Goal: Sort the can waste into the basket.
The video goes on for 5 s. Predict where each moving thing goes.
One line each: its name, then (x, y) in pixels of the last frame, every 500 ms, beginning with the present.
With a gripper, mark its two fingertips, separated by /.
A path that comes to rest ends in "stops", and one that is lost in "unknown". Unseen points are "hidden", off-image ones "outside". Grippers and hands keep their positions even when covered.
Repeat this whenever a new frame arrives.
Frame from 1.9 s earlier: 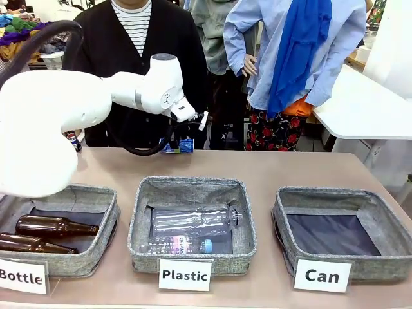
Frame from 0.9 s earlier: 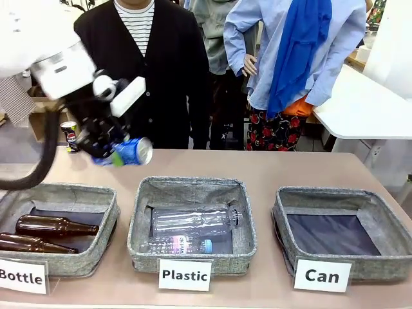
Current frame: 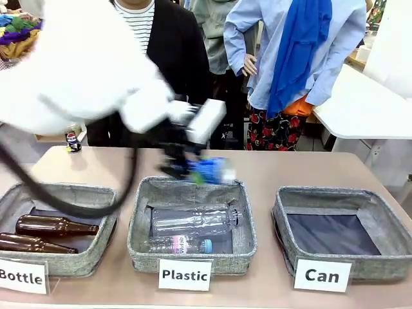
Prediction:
blue drink can: (207, 171) (347, 147) (357, 149) (363, 178) (349, 233) (346, 244) stops
robot's left gripper: (228, 176)/(235, 165) (345, 151)/(347, 139) (358, 153)/(358, 142) (356, 185)/(360, 163) (353, 183)/(358, 163) (334, 141)/(324, 124) (222, 107)/(204, 107) (103, 152)/(88, 162) (81, 149)/(67, 163) (87, 151)/(73, 164) (84, 148)/(69, 161)
robot's right gripper: (402, 169)/(407, 139) outside outside outside outside outside (350, 156)/(349, 130) (295, 149)/(298, 119) (291, 153)/(296, 125) stops

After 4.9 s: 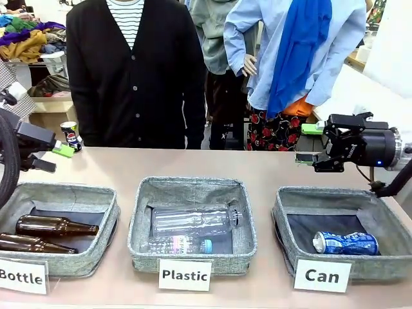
robot's left gripper: (87, 151)/(72, 164) (43, 136)/(24, 142) (35, 144)/(16, 151) (43, 141)/(28, 144) (45, 147)/(40, 144) (56, 149)/(53, 142) (68, 144)/(62, 136) (79, 147)/(72, 138) (85, 144)/(79, 136) (90, 138)/(89, 136) (90, 136)/(88, 134)

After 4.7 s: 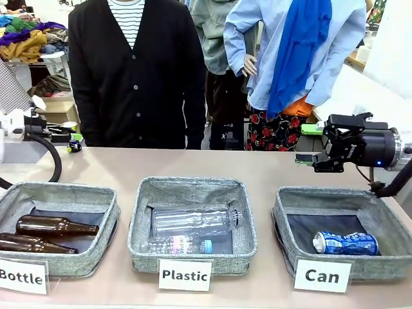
black Pepsi can: (72, 137) hidden hidden hidden hidden (84, 130) (262, 154) (324, 164) (361, 170) (363, 175) (361, 188)
robot's left gripper: (92, 139)/(88, 134) (86, 130)/(85, 129) (60, 117)/(60, 117) (17, 146)/(17, 146) (24, 142)/(24, 142) (134, 131)/(134, 131) (302, 157)/(302, 157) (374, 169)/(374, 169) (376, 170)/(376, 170) (374, 179)/(370, 173) (373, 178)/(363, 164)
robot's right gripper: (292, 151)/(296, 123) (292, 151)/(296, 123) (292, 151)/(296, 123) (292, 151)/(297, 123) (292, 151)/(297, 123) (329, 162)/(322, 138) outside outside stops

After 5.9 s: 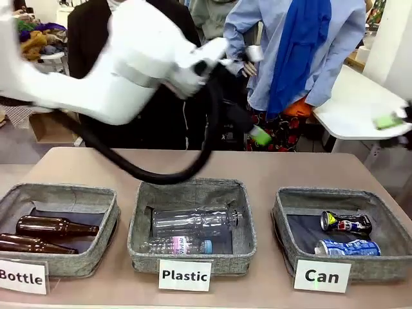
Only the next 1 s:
robot's left gripper: (251, 130)/(242, 124) (154, 117)/(155, 126) (116, 141)/(121, 153)
robot's right gripper: (355, 135)/(350, 113) (293, 133)/(284, 112) (287, 136)/(278, 114)

